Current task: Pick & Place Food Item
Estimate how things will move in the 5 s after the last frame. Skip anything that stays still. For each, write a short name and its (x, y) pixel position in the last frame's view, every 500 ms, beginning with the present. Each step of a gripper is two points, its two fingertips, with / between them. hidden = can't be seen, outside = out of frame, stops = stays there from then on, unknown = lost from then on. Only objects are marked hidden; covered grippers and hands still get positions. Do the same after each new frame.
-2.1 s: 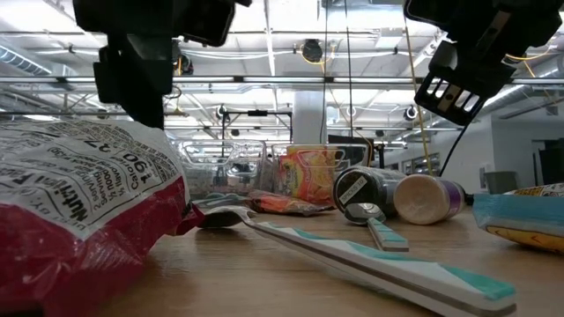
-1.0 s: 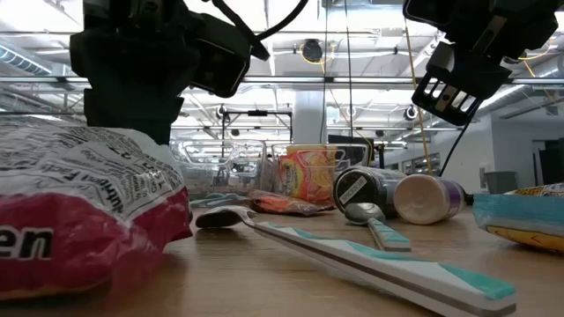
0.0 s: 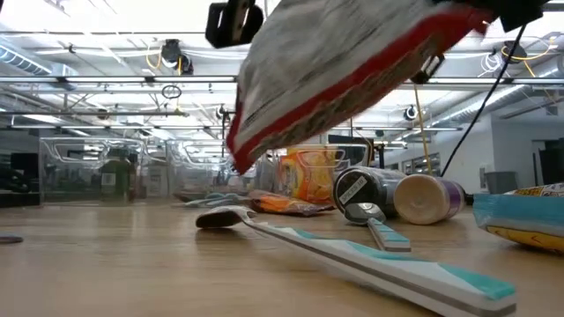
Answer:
red and white ramen packet: (348, 63) (368, 58) (361, 51) (365, 57) (391, 70) (415, 79) (431, 69) (423, 57) (369, 18) (349, 19) (357, 18)
robot's left gripper: outside (348, 6)/(348, 6) outside outside outside outside outside outside outside outside outside
robot's right gripper: outside/(394, 8) outside/(384, 20) (386, 5)/(376, 40) (381, 15)/(375, 35) (383, 19)/(383, 19) (428, 25)/(428, 25) outside (430, 19)/(430, 19) outside outside outside

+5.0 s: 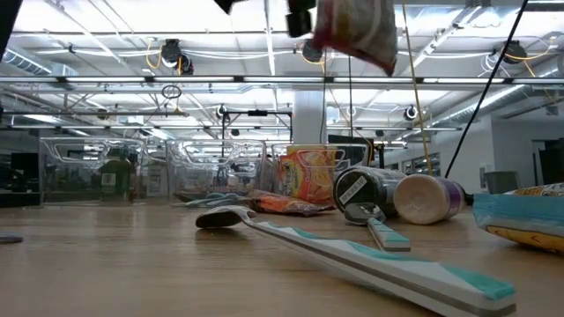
red and white ramen packet: (357, 18) (355, 23) (346, 31) (341, 30) (335, 30) (332, 26) (329, 22) (333, 18) (323, 32) (291, 34) (259, 37)
robot's left gripper: outside outside outside outside outside outside outside outside outside (292, 6)/(292, 6) (269, 2)/(269, 2)
robot's right gripper: outside outside outside outside outside outside outside outside outside outside outside/(328, 8)

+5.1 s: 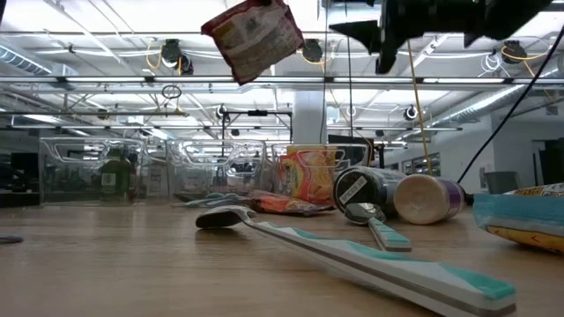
red and white ramen packet: (253, 38) (265, 49) (286, 37) (291, 30) (299, 26) (305, 24) (309, 23) (315, 20) (328, 23) stops
robot's left gripper: (268, 3)/(268, 3) (280, 13)/(280, 13) (305, 3)/(305, 3) outside outside outside outside outside outside outside outside
robot's right gripper: (331, 0)/(329, 25) (323, 6)/(317, 31) (320, 10)/(315, 32) (320, 4)/(316, 23) (319, 5)/(318, 11) outside (321, 4)/(321, 4) outside outside outside outside

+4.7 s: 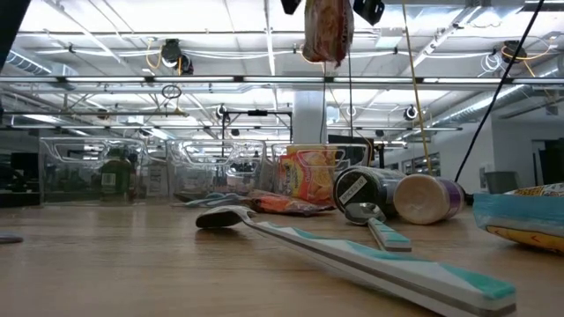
red and white ramen packet: (329, 20) (328, 21) (328, 21) (324, 33) (315, 65) (312, 96) (314, 120) (316, 144) (314, 154) (313, 163) (312, 172)
robot's left gripper: outside outside outside (327, 1)/(327, 0) (309, 37)/(309, 36) (323, 71)/(323, 70) (328, 97)/(328, 97) (313, 114)/(314, 113) (308, 131)/(309, 130) (304, 140)/(304, 140) (301, 144)/(301, 144)
robot's right gripper: outside outside outside outside/(339, 5) outside/(354, 4) (354, 12)/(357, 27) (392, 33)/(396, 45) (398, 48)/(402, 59) (396, 44)/(400, 56) stops

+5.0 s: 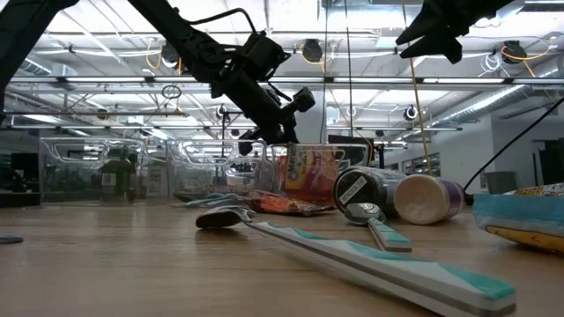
robot's left gripper: (301, 144)/(301, 144) (299, 145)/(303, 143) (298, 135)/(301, 133) (281, 51)/(283, 48) outside outside outside outside outside outside (264, 22)/outside
robot's right gripper: (396, 44)/(399, 55) (396, 44)/(399, 56) (396, 44)/(399, 56) (392, 40)/(395, 51) (379, 49)/(384, 62) (337, 19)/(336, 40) outside/(328, 16) outside outside/(338, 12) (376, 24)/(363, 38) (386, 55)/(369, 70)

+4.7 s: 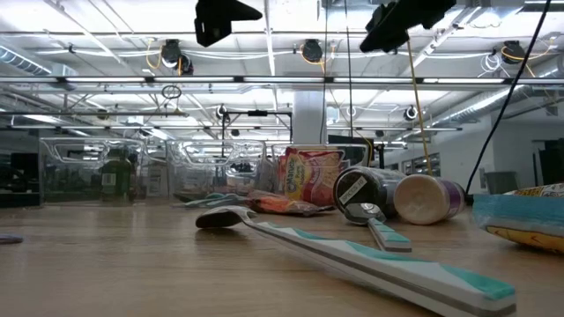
spice jar with dark lid: (372, 192) (372, 192) (372, 192) (372, 192) (370, 192) (365, 193) (360, 129) (347, 85) (333, 41) (318, 17) (313, 10)
beige bottle with purple label: (431, 199) (431, 199) (431, 199) (431, 199) (434, 199) (442, 200) (434, 199) stops
robot's left gripper: (259, 15)/outside (268, 22)/outside (265, 23)/outside (264, 24)/outside (260, 29)/outside (259, 31)/outside (261, 36)/outside (272, 8)/outside (274, 13)/outside (277, 8)/outside (280, 1)/outside
robot's right gripper: (377, 34)/(364, 48) (401, 80)/(380, 93) (389, 105)/(361, 115) (407, 158)/(365, 158) (405, 197)/(361, 190) (399, 203)/(364, 196) (376, 136)/(354, 135) (348, 55)/(346, 70) (331, 35)/(332, 56) (313, 2)/(315, 34) outside/(308, 21)

